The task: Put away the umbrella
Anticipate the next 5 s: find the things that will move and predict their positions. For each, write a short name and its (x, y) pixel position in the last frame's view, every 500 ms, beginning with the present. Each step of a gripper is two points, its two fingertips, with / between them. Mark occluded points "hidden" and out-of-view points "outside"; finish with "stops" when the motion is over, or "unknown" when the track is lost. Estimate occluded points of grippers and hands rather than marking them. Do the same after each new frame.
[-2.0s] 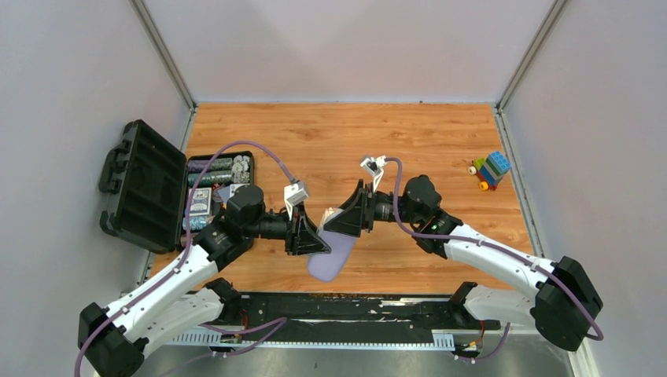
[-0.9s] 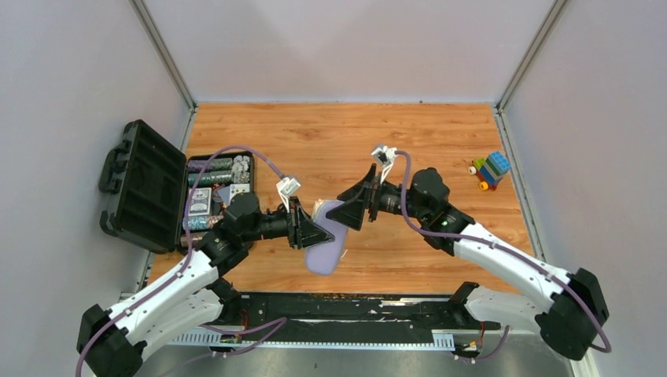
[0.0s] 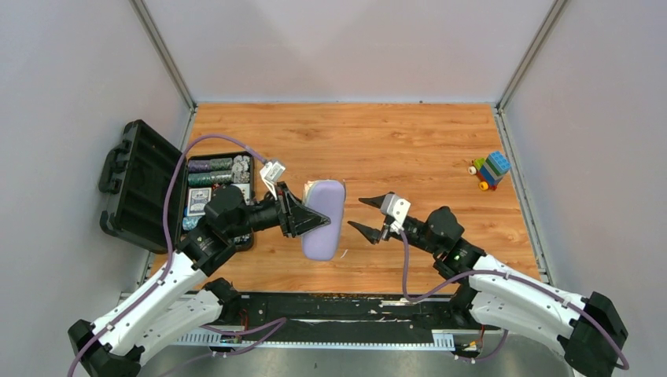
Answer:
lavender zippered umbrella case: (323, 220) (324, 221) (324, 223) (323, 225) (321, 222) (315, 212) (305, 208) (297, 209) (291, 208) stops
robot's left gripper: (326, 214)/(329, 219) (328, 216)/(331, 219) (328, 218)/(331, 221) (326, 220)/(330, 223) (322, 217)/(327, 220) (316, 202)/(323, 203) (303, 202)/(310, 201) (297, 197)/(303, 194) (287, 197)/(295, 192) (284, 209)/(291, 202) (280, 208)/(287, 200)
robot's right gripper: (348, 221)/(357, 201) (338, 225)/(346, 206) (335, 222)/(340, 210) (338, 216)/(338, 215) (333, 230)/(334, 229) (324, 248)/(324, 247) (309, 251)/(310, 249) (305, 244)/(307, 242) (317, 255)/(335, 223) (296, 241)/(307, 210) (286, 228)/(289, 218)

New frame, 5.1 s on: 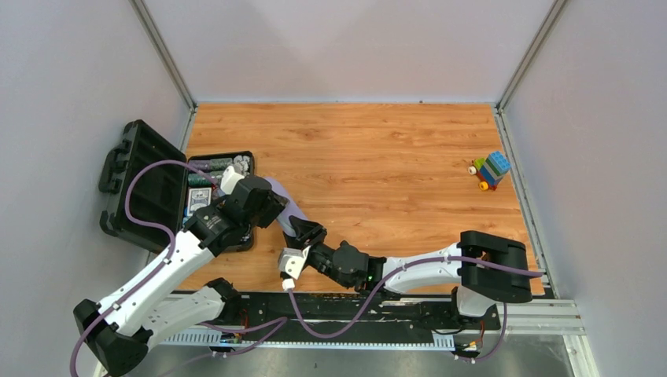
lavender zippered umbrella case: (288, 212) (313, 176) (320, 174) (319, 187) (318, 198) (314, 204) (308, 206) (306, 207) (305, 210) (308, 220) (318, 226)
robot's left gripper: (279, 207)/(286, 199) (265, 183)/(284, 184) (304, 174)/(316, 188) (307, 167)/(309, 185) (302, 168)/(302, 175) (304, 174)/(310, 181) (302, 178)/(309, 185) (298, 177)/(304, 184) (293, 181)/(300, 187) (314, 191)/(320, 200) (328, 207)/(332, 218)
robot's right gripper: (286, 227)/(290, 216) (319, 191)/(329, 182) (336, 193)/(345, 183) (343, 203)/(349, 192) (340, 214)/(344, 203) (345, 245)/(358, 221) (331, 241)/(340, 225) (330, 236)/(336, 226) (335, 229)/(335, 228) (333, 218)/(333, 217) (331, 205)/(332, 204)

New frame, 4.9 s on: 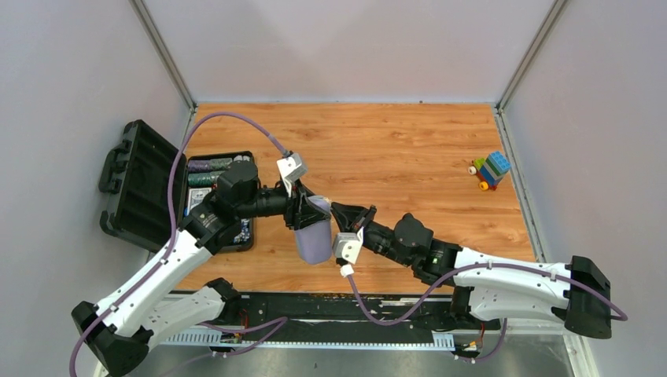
lavender zippered umbrella case: (314, 229) (331, 218) (335, 229) (346, 218) (339, 220) (337, 217) (335, 217) (330, 215) (331, 222) (335, 233) (335, 247)
robot's left gripper: (326, 206)/(331, 217) (317, 207)/(330, 230) (283, 183)/(306, 204) (316, 205)/(335, 231) (320, 205)/(339, 230) (331, 206)/(347, 227) (329, 216)/(334, 222) (322, 214)/(326, 220) (314, 218)/(319, 224) (327, 233)/(329, 241) (330, 243)/(331, 252)
robot's right gripper: (331, 204)/(331, 203) (343, 203)/(343, 202) (348, 216)/(348, 215) (348, 212)/(349, 211) (340, 214)/(341, 214) (340, 213)/(341, 213) (334, 219)/(335, 219) (347, 203)/(348, 202) (375, 203)/(380, 202) (360, 219)/(370, 196) (354, 239)/(358, 219)

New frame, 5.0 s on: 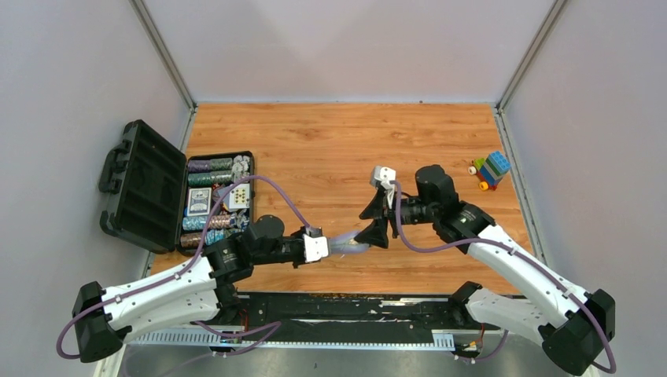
lavender zippered umbrella case: (336, 246) (328, 260) (318, 267) (318, 268) (320, 270) (322, 262) (323, 249) (322, 242) (319, 248) (317, 249) (314, 246)
robot's left gripper: (330, 243)/(331, 251) (323, 258)/(323, 267) (312, 265)/(313, 273) (317, 258)/(319, 273) (324, 269)/(324, 271) (319, 266)/(320, 273) (327, 246)/(330, 254) (324, 238)/(328, 245) (324, 242)/(327, 250) (321, 243)/(325, 251) (316, 242)/(318, 251)
robot's right gripper: (354, 238)/(358, 218) (346, 259)/(346, 243) (337, 264)/(337, 259) (337, 259)/(337, 254) (340, 270)/(341, 252) (334, 268)/(336, 252) (350, 245)/(360, 220) (345, 250)/(349, 224) (333, 247)/(335, 226) (330, 245)/(331, 231) (329, 244)/(333, 218)

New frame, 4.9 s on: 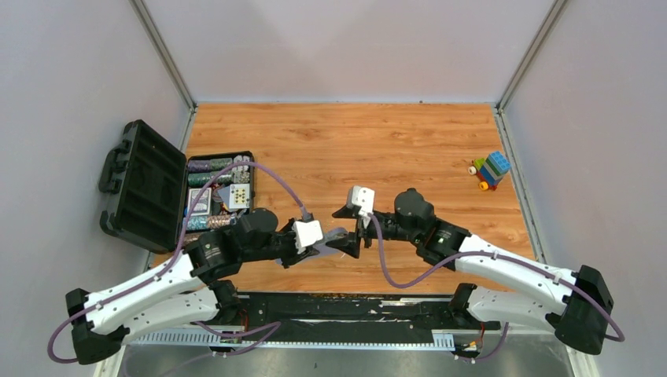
lavender zippered umbrella case: (314, 246) (314, 245) (314, 250) (314, 244) (313, 207) (317, 201) (318, 209) (317, 220) (316, 231) (315, 243) (315, 241)
robot's left gripper: (317, 242)/(319, 251) (318, 240)/(317, 249) (319, 247)/(318, 256) (306, 215)/(309, 243) (313, 200)/(317, 230) (330, 196)/(333, 222) (333, 203)/(334, 214) (322, 199)/(329, 208) (332, 228)/(340, 233) stops
robot's right gripper: (326, 243)/(331, 217) (352, 254)/(354, 221) (338, 265)/(335, 235) (330, 239)/(332, 235) (331, 206)/(333, 209) (336, 202)/(336, 208) (341, 201)/(339, 214) (356, 217)/(368, 196) (333, 233)/(345, 207) (332, 228)/(336, 220) (337, 219)/(338, 218)

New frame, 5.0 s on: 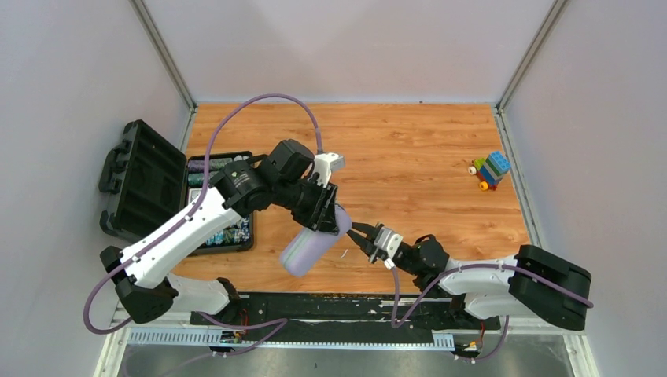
lavender zippered umbrella case: (315, 241) (315, 239) (315, 230) (317, 232) (324, 246) (327, 249) (329, 251) (333, 252) (332, 251) (327, 248) (335, 236)
robot's left gripper: (329, 226)/(337, 230) (327, 222)/(335, 225) (326, 216)/(334, 219) (329, 217)/(337, 222) (294, 208)/(316, 223) (325, 228)/(335, 258) (333, 228)/(340, 255) (342, 238)/(344, 264) (342, 246)/(342, 253) (337, 243)/(339, 252) (337, 235)/(341, 244)
robot's right gripper: (337, 219)/(338, 218) (345, 221)/(345, 219) (345, 208)/(346, 207) (349, 217)/(349, 216) (346, 247)/(346, 246) (350, 251)/(350, 251) (349, 249)/(350, 249) (351, 251)/(352, 250) (362, 250)/(363, 250) (357, 248)/(358, 247) (352, 245)/(361, 240)

